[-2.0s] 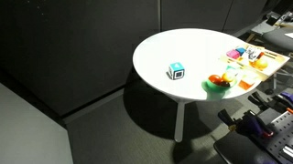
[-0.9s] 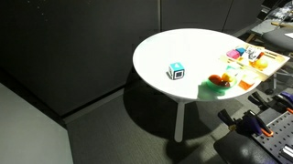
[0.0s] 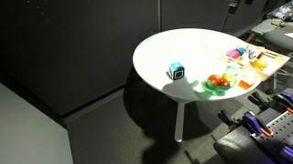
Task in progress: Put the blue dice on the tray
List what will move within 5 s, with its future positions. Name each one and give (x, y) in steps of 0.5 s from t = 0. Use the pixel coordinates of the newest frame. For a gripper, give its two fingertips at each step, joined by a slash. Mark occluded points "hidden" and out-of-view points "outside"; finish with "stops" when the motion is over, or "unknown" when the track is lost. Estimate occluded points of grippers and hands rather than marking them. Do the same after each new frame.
gripper: (248, 5)/(232, 14) (236, 6)/(220, 14) (225, 12)/(211, 19) (220, 16)/(206, 23) (219, 16)/(206, 23) (218, 23)/(204, 29) (209, 30)/(196, 36) (202, 36)/(190, 41) (197, 44)/(185, 49) (193, 52)/(182, 56) (191, 58)/(180, 62)

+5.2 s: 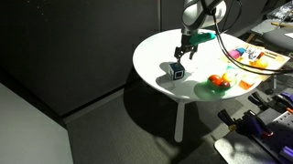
gripper: (190, 59)/(179, 63) (187, 61)/(176, 64) (184, 62)/(173, 65) (182, 64)/(171, 67) (182, 65)/(171, 68) (183, 63)/(172, 67) (184, 63)/(173, 67) (184, 64)/(173, 68) (185, 64)/(174, 68) stops

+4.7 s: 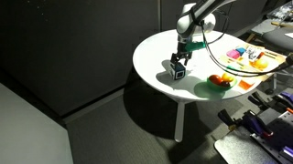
blue dice: (177, 71) (179, 71) (181, 68) (183, 65) (188, 61) (194, 56) (201, 52) (213, 49) (225, 46) (237, 46) (248, 48)
gripper: (185, 66)/(174, 68) (183, 67)/(176, 68) (182, 67)/(180, 68) (184, 63)/(183, 64) (187, 57)/(186, 58) (192, 52)/(191, 53) (203, 48)/(201, 48) (214, 45)/(213, 46) (226, 43)/(224, 44) (239, 43)/(237, 43) (251, 44)/(249, 44)

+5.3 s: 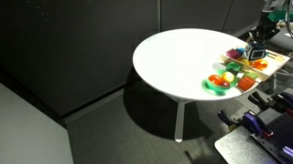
blue dice: (255, 51) (257, 52) (257, 52) (259, 52) (265, 52) (268, 53) (271, 62) (268, 63) stops
gripper: (258, 47)/(256, 48) (260, 48)/(258, 48) (260, 48)/(258, 49) (262, 48)/(260, 49) (269, 47)/(267, 48) (272, 49)/(267, 49) (279, 46)/(263, 47) (280, 45)/(262, 46) (278, 44)/(260, 44) (272, 45)/(257, 48) (268, 49)/(255, 55)

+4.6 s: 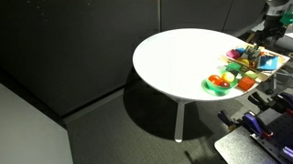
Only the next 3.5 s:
gripper: (271, 46)/(256, 49) (268, 50)/(255, 56) (272, 52)/(259, 58) (272, 47)/(257, 53) (272, 42)/(255, 47) (279, 38)/(261, 42) (289, 29)/(270, 34) (290, 28)/(271, 32)

